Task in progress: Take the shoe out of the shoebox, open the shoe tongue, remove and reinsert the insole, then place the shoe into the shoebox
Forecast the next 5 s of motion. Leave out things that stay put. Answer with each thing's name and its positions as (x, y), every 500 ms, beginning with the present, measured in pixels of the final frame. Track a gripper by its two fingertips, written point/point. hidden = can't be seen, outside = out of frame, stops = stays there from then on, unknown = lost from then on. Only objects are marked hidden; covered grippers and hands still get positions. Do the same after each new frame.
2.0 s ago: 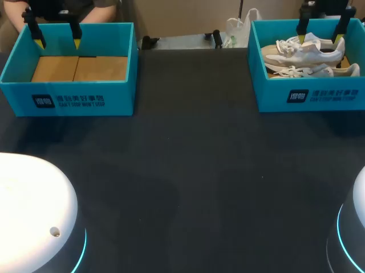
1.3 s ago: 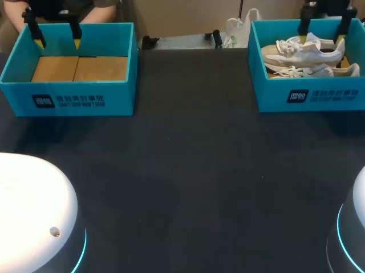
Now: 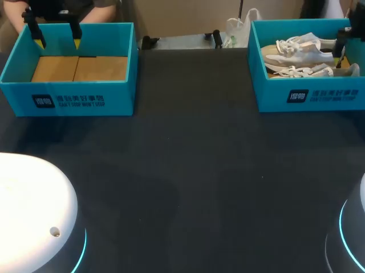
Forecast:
white sneaker: (313, 78) (313, 78) (313, 78) (313, 78) (313, 78) (313, 78) (313, 78) (313, 78) (314, 76) (318, 68) (321, 58)
robot's right gripper: (337, 65)/outside (341, 69)/outside (344, 69)/outside (343, 74)/outside (343, 77)/outside (344, 83)/(363, 82) (341, 85)/(360, 84) (346, 85)/(357, 85) (351, 84)/(357, 84) (358, 78)/(361, 78) (364, 69)/outside

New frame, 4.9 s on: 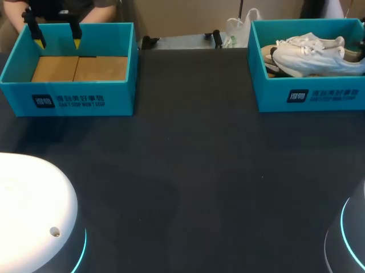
white sneaker: (321, 60) (323, 48) (319, 42) (312, 39) (306, 41) (284, 64) (257, 98) (246, 111) (223, 141) (199, 170) (190, 177)
robot's right gripper: (362, 71)/outside outside outside outside outside (344, 64)/(349, 63) (311, 108)/(316, 108) (312, 109)/(317, 108) (276, 141)/(281, 141) (258, 168)/(262, 168) (246, 176)/(250, 176)

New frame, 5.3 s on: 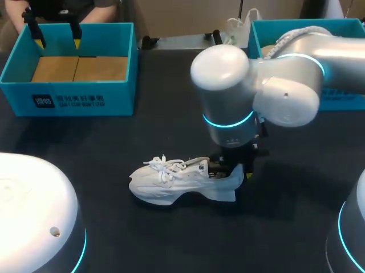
robot's right gripper: (242, 177)/(246, 177) (238, 177)/(242, 176) (235, 180)/(239, 180) (226, 180)/(244, 179) (218, 164)/(251, 164) (227, 157)/(259, 149) (239, 165)/(261, 148) (257, 163)/(265, 144) (257, 164)/(263, 139) (258, 172)/(264, 145) (261, 168)/(262, 139)

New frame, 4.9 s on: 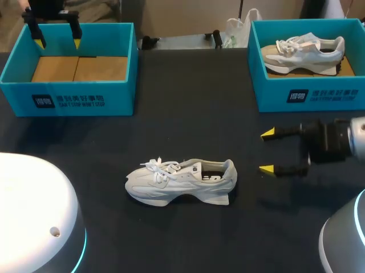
robot's right gripper: (261, 169)/(262, 141) (269, 172)/(267, 143) (272, 178)/(271, 150) (277, 185)/(276, 157) (264, 191)/(265, 164) (249, 193)/(253, 166) (238, 193)/(241, 166) (229, 195)/(231, 168) (223, 195)/(224, 168) (218, 194)/(220, 168) (214, 195)/(216, 169)

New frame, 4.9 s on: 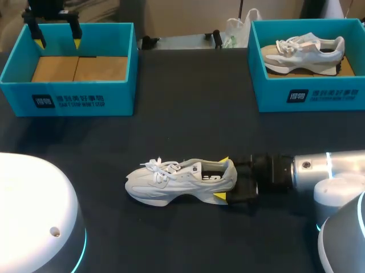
white sneaker: (181, 183) (181, 181) (182, 177) stops
robot's left gripper: (47, 47)/(76, 47) (47, 47)/(76, 47) (47, 47)/(76, 47) (47, 47)/(76, 47) (59, 57)/(89, 57) (97, 77)/(129, 79) (120, 91)/(152, 94) (145, 110)/(178, 114) (164, 130)/(197, 134) (175, 141)/(207, 145) (180, 154)/(212, 158)
robot's right gripper: (215, 195)/(217, 168) (212, 193)/(215, 171) (214, 187)/(216, 166) stops

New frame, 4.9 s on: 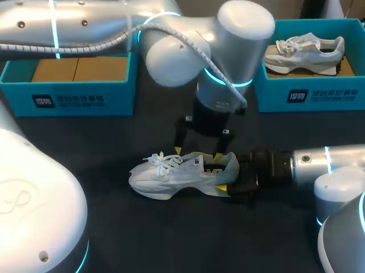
robot's left gripper: (181, 152)/(212, 156) (180, 158)/(210, 162) (174, 160)/(202, 166) (179, 161)/(194, 165) (185, 157)/(191, 158) (183, 147)/(185, 147) (166, 140)/(168, 140) (149, 141)/(151, 141) (141, 149)/(143, 149) (131, 155)/(136, 155) (118, 143)/(136, 143)

